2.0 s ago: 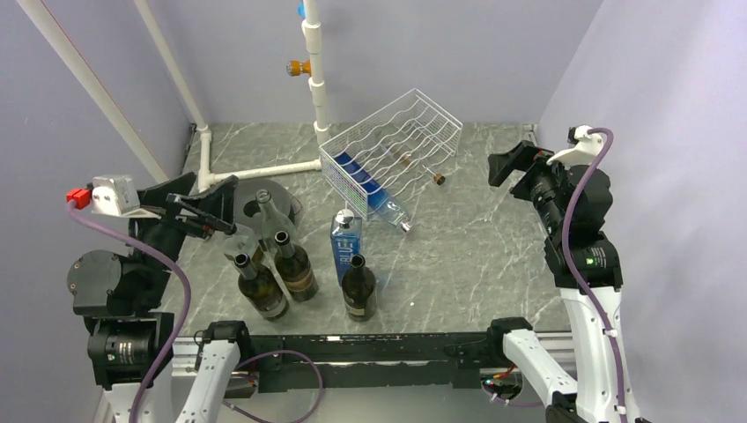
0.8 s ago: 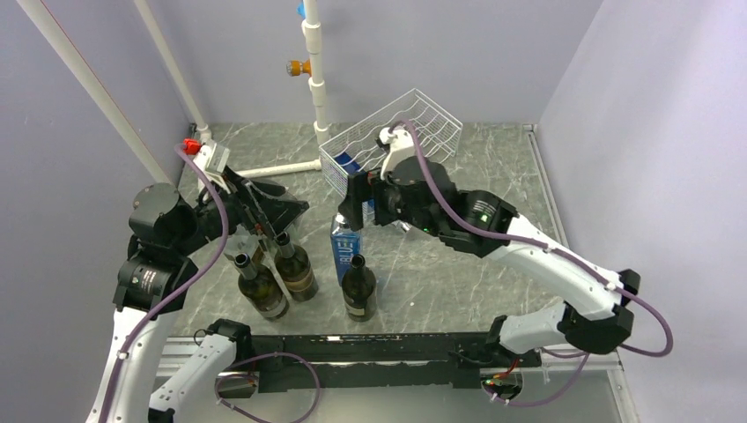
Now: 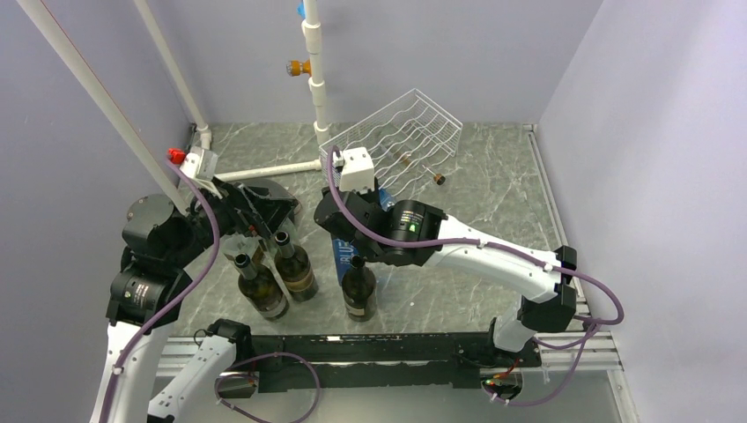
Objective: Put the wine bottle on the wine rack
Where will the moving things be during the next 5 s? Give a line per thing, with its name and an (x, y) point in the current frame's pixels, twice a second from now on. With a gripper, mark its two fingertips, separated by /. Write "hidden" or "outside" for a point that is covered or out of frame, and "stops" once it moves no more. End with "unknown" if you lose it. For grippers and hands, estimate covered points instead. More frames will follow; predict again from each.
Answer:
blue square glass bottle: (347, 250) (347, 250) (353, 247) (393, 242) (419, 261) (433, 281) (441, 279) (446, 279) (446, 279) (446, 279) (450, 273)
robot's left gripper: (268, 189)/(296, 198) (269, 190)/(297, 199) (269, 190)/(297, 199) (272, 187)/(300, 195) (261, 159)/(293, 171) (263, 122)/(298, 133) (265, 147)/(300, 160) stops
robot's right gripper: (337, 213)/(359, 207) (338, 213)/(354, 209) (352, 203)/(368, 201) (435, 188)/(447, 194) (474, 225)/(481, 235) (488, 247)/(493, 258) (489, 238)/(498, 249) (469, 211)/(500, 226) (445, 253)/(478, 268) (438, 256)/(463, 280) (453, 258)/(462, 278)

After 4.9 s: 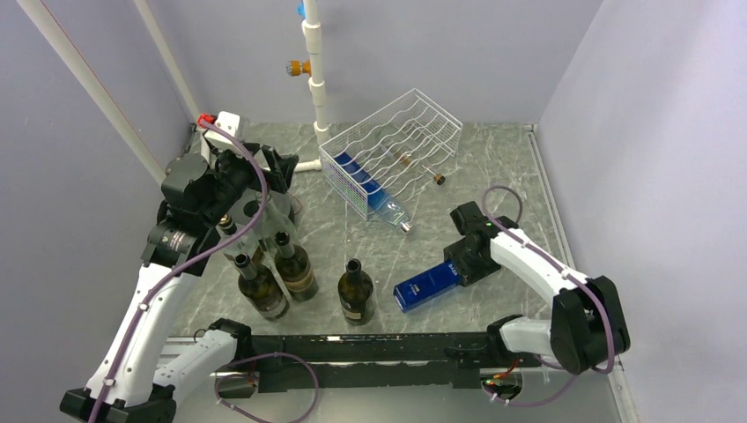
blue square glass bottle: (445, 276) (467, 264) (479, 249) (482, 231) (493, 221) (493, 205) (494, 196) stops
robot's left gripper: (260, 145)/(297, 156) (263, 146)/(299, 156) (265, 146)/(302, 157) (263, 146)/(299, 155) (267, 147)/(301, 155) (276, 150)/(308, 157) stops
robot's right gripper: (450, 263)/(460, 281) (476, 252)/(481, 272) (489, 234)/(489, 255) (494, 223)/(485, 241) (509, 217)/(497, 232) (505, 194)/(493, 209) (506, 183)/(488, 205) (493, 162)/(495, 194) (473, 181)/(507, 186) (498, 190)/(531, 178) (508, 185)/(538, 168)

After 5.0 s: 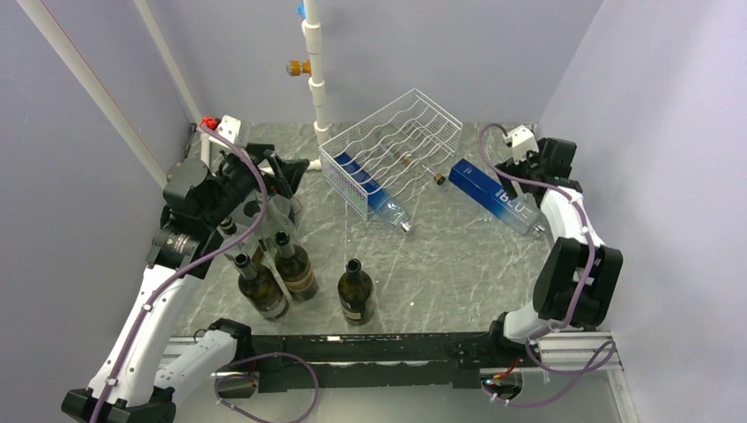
blue square glass bottle: (494, 196) (494, 196) (494, 196) (493, 196) (492, 194) (490, 191) (488, 186) (484, 184) (477, 177) (465, 168) (458, 164)
robot's right gripper: (507, 185)/(537, 168) (489, 195)/(510, 178) (481, 204)/(497, 188) (481, 204)/(492, 193) (480, 202)/(491, 191) (478, 198)/(490, 186) (474, 192)/(488, 181) (471, 189)/(484, 177) (464, 181)/(478, 169) (453, 173)/(465, 161) (443, 168)/(455, 156)

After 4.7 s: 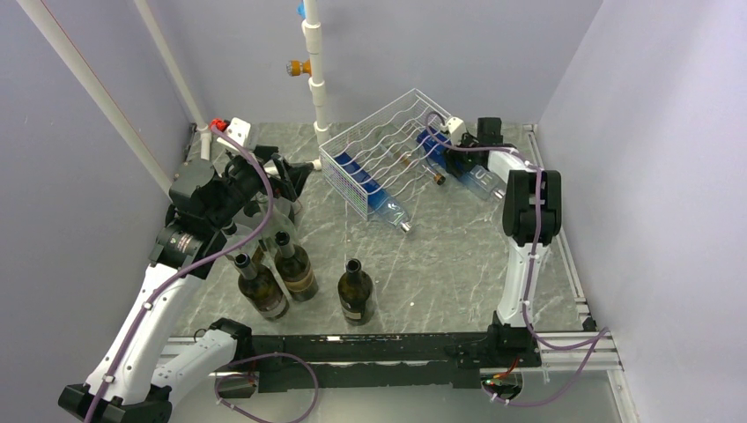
blue square glass bottle: (459, 165) (457, 163) (456, 162) (455, 161) (455, 161) (445, 153) (435, 145) stops
robot's left gripper: (278, 149)/(312, 164) (276, 148)/(310, 163) (276, 148)/(310, 163) (277, 148)/(310, 163) (277, 148)/(311, 163) (277, 148)/(311, 163) (277, 149)/(311, 163) (277, 149)/(311, 163) (277, 149)/(311, 163) (279, 149)/(313, 164) (259, 148)/(298, 162)
robot's right gripper: (447, 170)/(459, 158) (439, 174)/(457, 154) (448, 175)/(467, 155) (472, 195)/(490, 180) (475, 199)/(489, 186) (467, 187)/(480, 174) (454, 177)/(467, 165) (453, 177)/(467, 164) (452, 183)/(474, 167) (442, 175)/(472, 169) (385, 187)/(417, 175)

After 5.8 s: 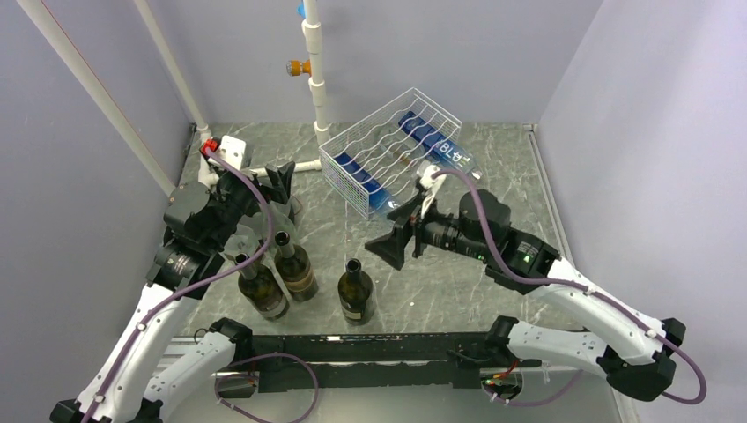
dark green wine bottle: (356, 294) (356, 294) (355, 294) (365, 282) (397, 262) (431, 252) (453, 254) (462, 252) (464, 246) (465, 233) (466, 225)
robot's left gripper: (252, 148)/(293, 162) (268, 151)/(306, 169) (287, 157)/(322, 178) (290, 157)/(324, 179) (290, 157)/(324, 179) (292, 159)/(326, 181) stops
robot's right gripper: (366, 244)/(386, 216) (333, 282)/(359, 252) (337, 270)/(363, 251) (348, 259)/(359, 253) (412, 217)/(421, 217) (458, 214)/(464, 220) (501, 232)/(503, 241) (508, 247)/(507, 256) (511, 244)/(510, 253) (512, 230)/(509, 250) (509, 225)/(509, 250)

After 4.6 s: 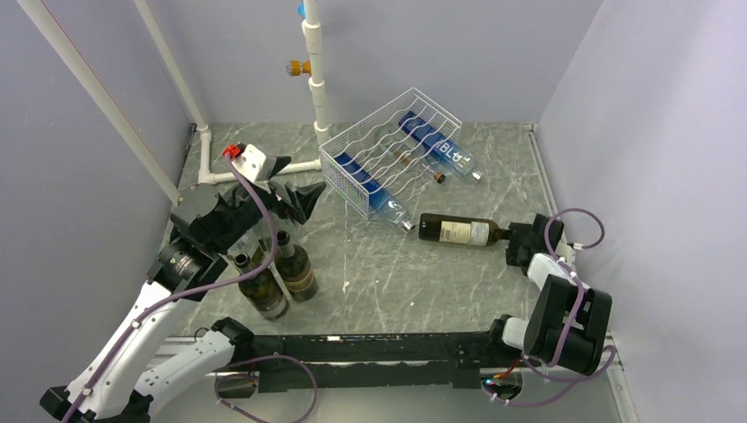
dark green wine bottle: (466, 230) (466, 224) (465, 227) (463, 231) (465, 224) (466, 220) (463, 215) (456, 220) (452, 223) stops
robot's left gripper: (291, 159)/(325, 183) (294, 160)/(326, 184) (296, 160)/(329, 183) (300, 161)/(331, 186) (306, 164)/(336, 191) stops
robot's right gripper: (512, 229)/(509, 250) (509, 224)/(509, 251) (506, 226)/(515, 257) (475, 195)/(508, 206) (455, 237)/(476, 210) (459, 233)/(473, 208) (454, 226)/(472, 205) (443, 235)/(465, 214) (443, 233)/(461, 216) stops

